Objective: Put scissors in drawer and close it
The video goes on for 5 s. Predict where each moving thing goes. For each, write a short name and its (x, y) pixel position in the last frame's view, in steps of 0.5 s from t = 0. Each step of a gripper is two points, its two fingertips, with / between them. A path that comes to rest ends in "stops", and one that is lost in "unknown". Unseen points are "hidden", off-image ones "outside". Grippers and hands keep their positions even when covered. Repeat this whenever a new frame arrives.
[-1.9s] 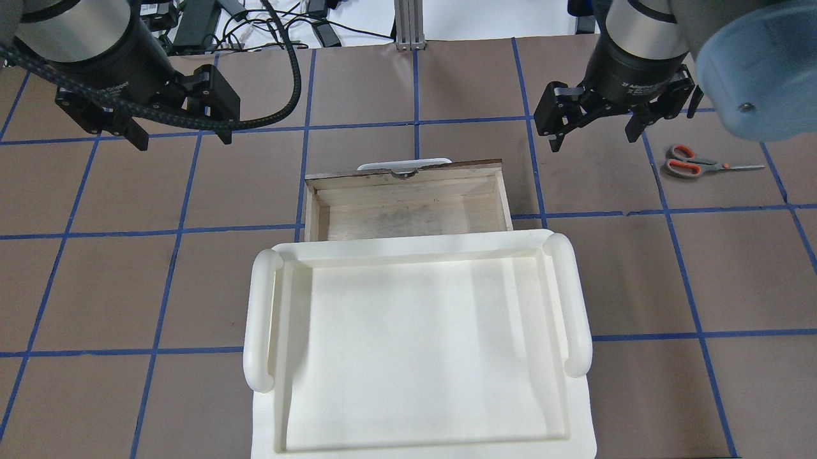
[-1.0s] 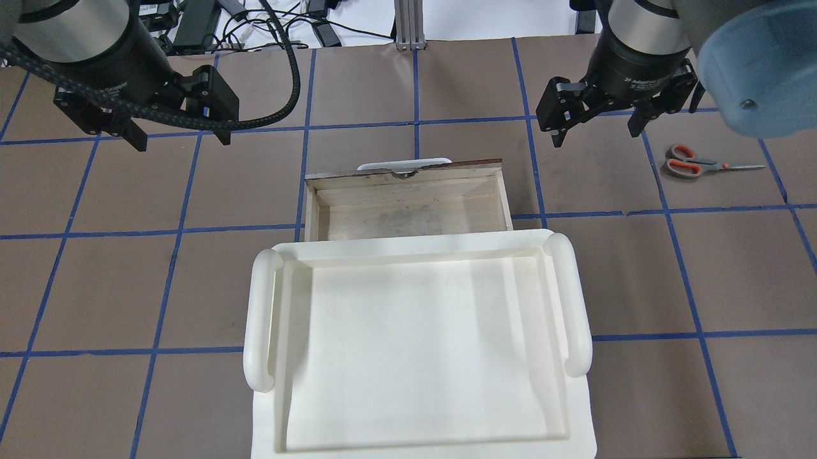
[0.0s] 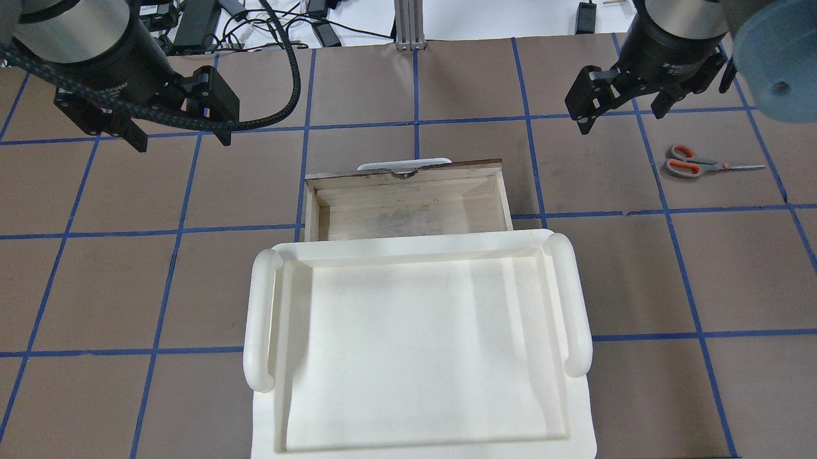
robot's right gripper: (584, 128)/(652, 113) (639, 121)/(700, 97) (701, 120)/(742, 84) (741, 138)/(761, 97) (740, 149)/(752, 110) (729, 162)/(730, 124) (725, 168)/(716, 130) (725, 172)/(712, 136) (723, 182)/(707, 148) (723, 183)/(708, 152) (720, 175)/(712, 159)

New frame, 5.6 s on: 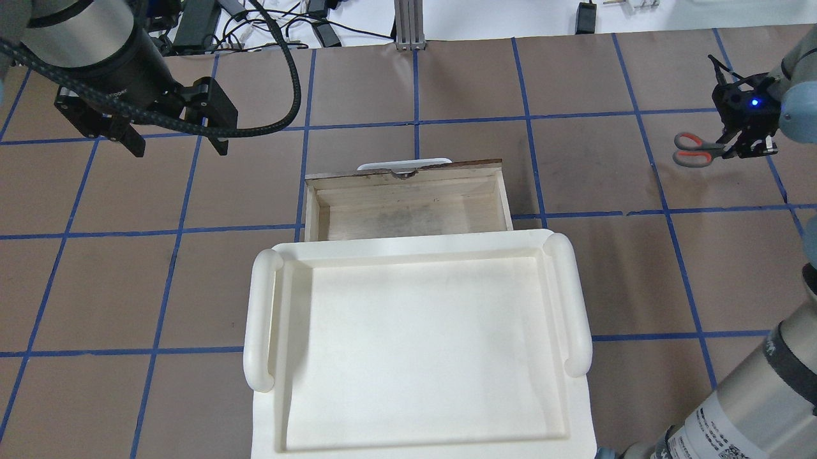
orange and grey scissors: (719, 150) (651, 148) (584, 145) (516, 142) (429, 183) (399, 204) (395, 212) (398, 216) stops
robot's right gripper: (728, 153)/(723, 142) (708, 122)/(703, 109) (632, 119)/(627, 105) (525, 152)/(521, 137) (446, 192)/(443, 177) (413, 213)/(410, 198) (412, 217)/(409, 203) (412, 223)/(409, 188) (424, 192)/(444, 146) (456, 162)/(506, 140) (513, 131)/(572, 118)

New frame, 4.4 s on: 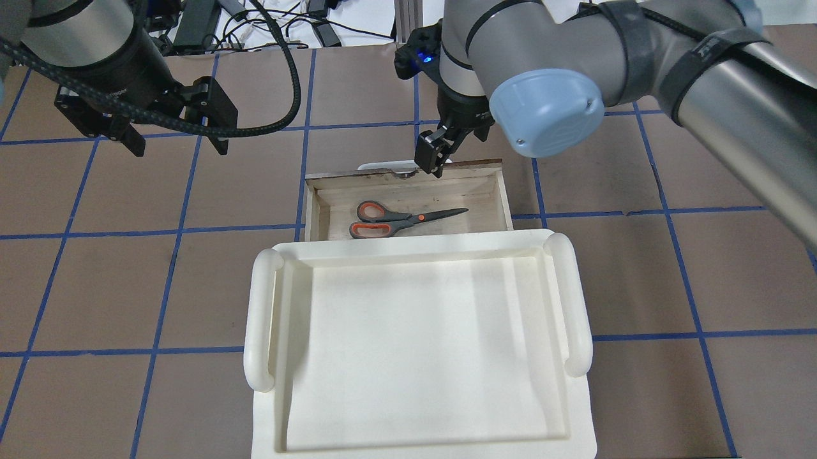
wooden drawer with white handle: (407, 208) (407, 208) (407, 208) (407, 208) (407, 208) (407, 208) (407, 208) (408, 224) (408, 241) (408, 250) hidden
robot's left gripper: (144, 149)/(221, 148) (149, 145)/(225, 143) (193, 112)/(260, 104) (294, 104)/(350, 96) (341, 107)/(390, 101) (368, 124)/(413, 122) (376, 154)/(422, 154) (369, 171)/(418, 173) (364, 192)/(414, 193) (362, 227)/(414, 229) (364, 243)/(417, 245)
robot's right gripper: (447, 167)/(493, 140) (502, 135)/(560, 122) (539, 120)/(603, 110) (545, 119)/(611, 109) stops

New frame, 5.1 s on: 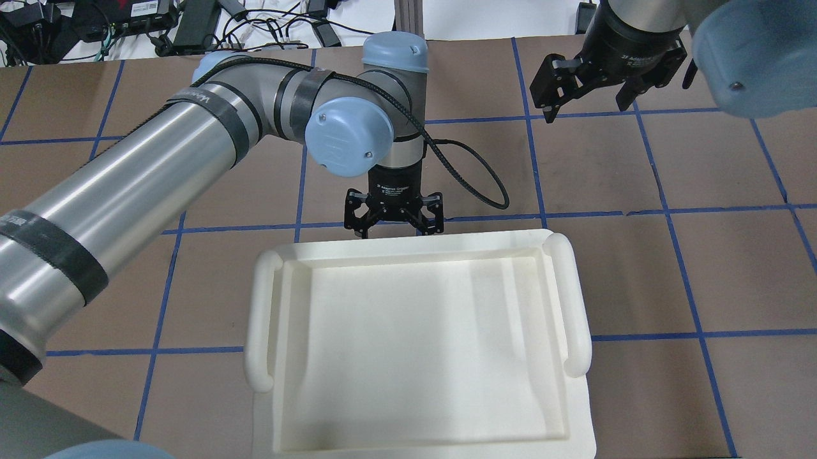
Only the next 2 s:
robot's left gripper: (365, 245)/(418, 248) (369, 245)/(422, 248) (335, 173)/(389, 175) (255, 113)/(321, 115) (182, 129)/(257, 130)

